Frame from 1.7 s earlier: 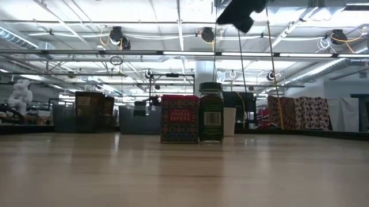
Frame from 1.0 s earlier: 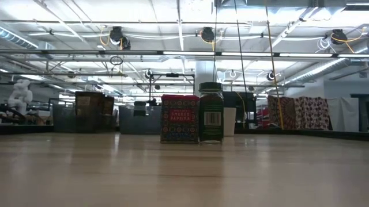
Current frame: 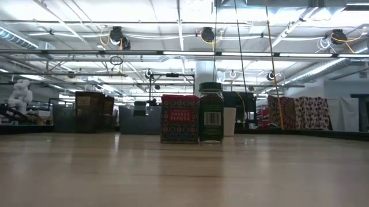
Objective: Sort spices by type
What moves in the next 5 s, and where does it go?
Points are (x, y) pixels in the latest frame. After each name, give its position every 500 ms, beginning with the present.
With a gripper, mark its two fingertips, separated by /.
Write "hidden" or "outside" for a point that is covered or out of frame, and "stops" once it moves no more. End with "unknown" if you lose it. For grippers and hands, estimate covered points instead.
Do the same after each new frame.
green-lidded glass spice jar: hidden hidden hidden hidden hidden hidden (1, 7) (60, 9) (121, 26) (137, 50) (139, 73)
robot's left gripper: outside outside outside outside outside outside outside outside (128, 13)/outside (138, 44)/(137, 39) (138, 66)/(137, 65)
robot's right gripper: outside outside outside outside outside outside outside outside outside (213, 15)/(213, 15) (203, 25)/(203, 25)

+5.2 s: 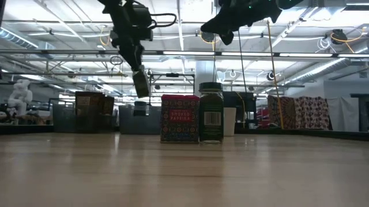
green-lidded glass spice jar: (140, 82) (139, 92) (139, 102) (138, 112) (137, 112) (136, 113) stops
robot's left gripper: (141, 71)/(138, 70) (144, 81)/(136, 81) (143, 99)/(134, 98) (142, 102)/(134, 102) (140, 102)/(134, 102) (139, 102)/(135, 102) (135, 103)/(133, 102) (136, 103)/(134, 102) (135, 103)/(132, 103) (136, 92)/(132, 92) (145, 68)/(144, 63)
robot's right gripper: (202, 28)/(202, 28) (201, 29)/(201, 29) (202, 30)/(202, 30) (204, 34)/(204, 34) stops

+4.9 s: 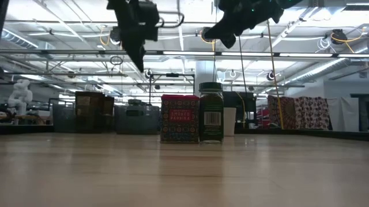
robot's left gripper: (143, 72)/(141, 69) (156, 53)/(153, 40) (155, 21)/outside outside outside outside outside outside outside outside outside
robot's right gripper: (205, 35)/(205, 35) (223, 40)/(223, 40) (265, 4)/(265, 4) outside outside outside outside outside outside outside outside

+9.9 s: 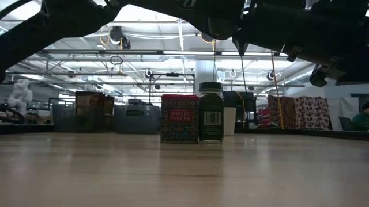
dark-lidded spice jar: hidden hidden hidden (248, 36) (209, 56) (170, 76) (159, 88) (156, 96) (155, 102) (153, 109) (152, 112)
robot's left gripper: outside outside (340, 29)/(363, 15) (255, 24)/(267, 15) (192, 43)/(195, 38) (166, 69)/(169, 66) (162, 80)/(170, 77) (156, 82)/(166, 81) (156, 93)/(166, 93) (153, 101)/(164, 102) (150, 101)/(160, 102)
robot's right gripper: outside outside outside outside (363, 32)/(363, 32) (316, 34)/(316, 34) (308, 33)/(308, 33) (318, 38)/(318, 38) (325, 41)/(325, 41) stops

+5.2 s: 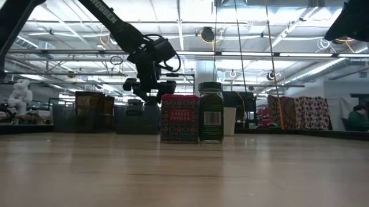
robot's left gripper: (149, 101)/(161, 102) (149, 102)/(162, 102) (155, 90)/(167, 91) (181, 60)/(189, 56) (199, 46)/(196, 31) (213, 78)/(210, 67) (222, 85)/(222, 77) (221, 101)/(221, 98) (222, 104)/(222, 101) (224, 103)/(224, 99) (229, 94)/(230, 89)
robot's right gripper: (326, 39)/(326, 39) (325, 37)/(325, 37) (325, 37)/(325, 37) (321, 38)/(321, 38) (300, 36)/(300, 36) (296, 47)/(296, 47) (293, 69)/(293, 69) stops

